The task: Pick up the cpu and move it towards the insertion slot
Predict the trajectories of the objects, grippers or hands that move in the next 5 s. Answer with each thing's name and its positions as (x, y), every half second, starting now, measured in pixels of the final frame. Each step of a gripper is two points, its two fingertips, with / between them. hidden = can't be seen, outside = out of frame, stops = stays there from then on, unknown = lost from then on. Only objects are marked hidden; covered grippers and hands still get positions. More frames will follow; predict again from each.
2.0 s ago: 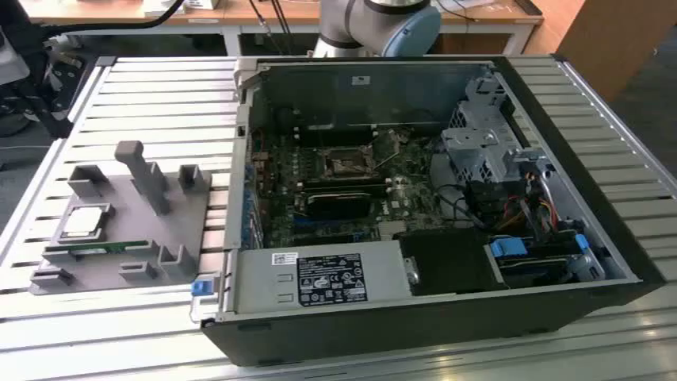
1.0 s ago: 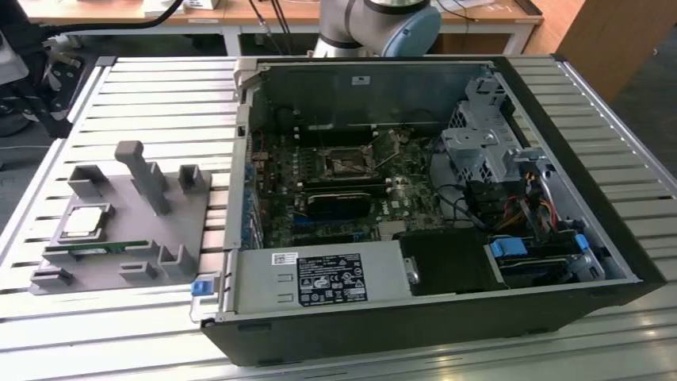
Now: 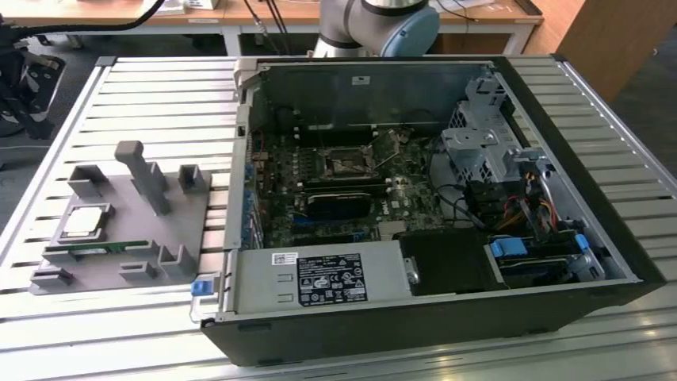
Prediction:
gripper: (48, 133)/(48, 133) (42, 134)/(42, 134) (41, 135)/(41, 135) (41, 137)/(41, 137) (44, 140)/(38, 140) (54, 142)/(28, 143) (61, 143)/(19, 145) (62, 145)/(13, 148) (60, 149)/(11, 151) (59, 153)/(10, 155) (59, 157)/(11, 160)

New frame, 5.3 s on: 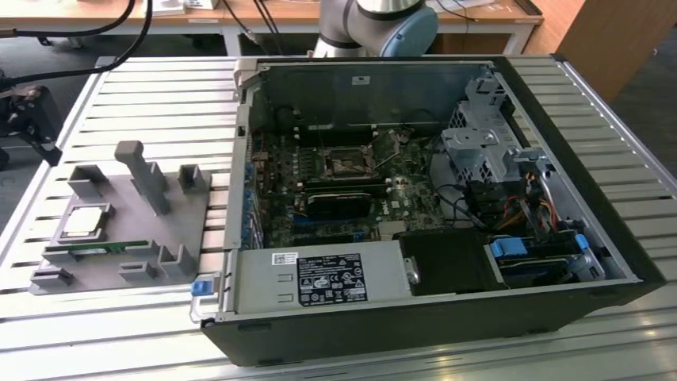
gripper: (59, 160)/(11, 163) (59, 164)/(12, 167) (59, 168)/(12, 171) (60, 172)/(14, 174) (63, 175)/(17, 177) (66, 178)/(21, 181) (69, 181)/(24, 184) (71, 184)/(27, 187) (73, 187)/(30, 190) (75, 189)/(32, 192) (76, 191)/(33, 193)

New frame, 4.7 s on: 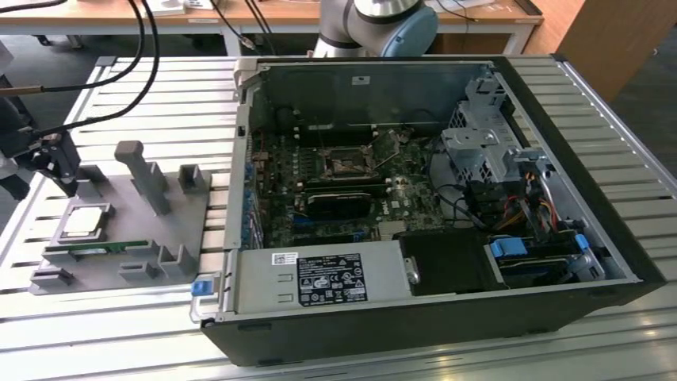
gripper: (76, 190)/(32, 192) (77, 191)/(34, 194) (78, 193)/(36, 196) (79, 194)/(37, 197) (80, 195)/(38, 198) (81, 196)/(39, 199) (82, 198)/(41, 201) (86, 202)/(45, 204) (89, 205)/(49, 208) (93, 208)/(50, 211) (95, 209)/(51, 212)

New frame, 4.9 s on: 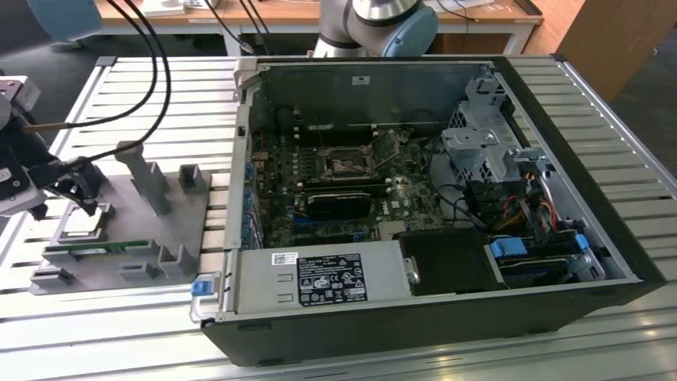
gripper: (95, 209)/(50, 212) (97, 211)/(52, 214) (98, 212)/(54, 215) (99, 214)/(55, 217) (101, 215)/(58, 217) (103, 216)/(60, 218) (106, 217)/(63, 219) (107, 218)/(64, 220) stops

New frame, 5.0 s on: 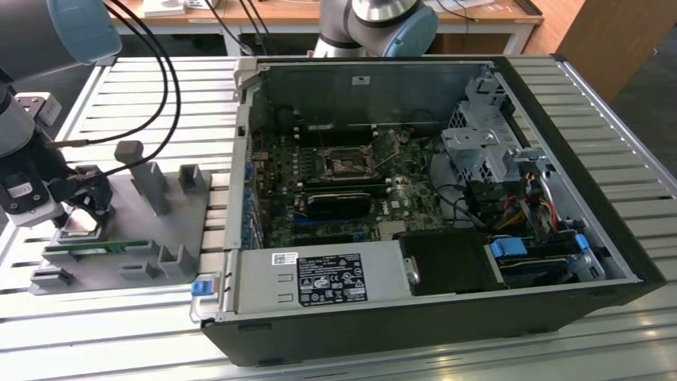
silver square CPU: (84, 220) (84, 220) (83, 219) (80, 216) (76, 213) (74, 210) (72, 209) (70, 207) (68, 205) stops
gripper: (105, 219)/(70, 220) (103, 219)/(74, 221) (103, 219)/(73, 220) (100, 216)/(70, 217) (97, 212)/(67, 214) (95, 210)/(64, 211) (94, 209)/(63, 210) (92, 207)/(61, 208) (91, 205)/(59, 206) stops

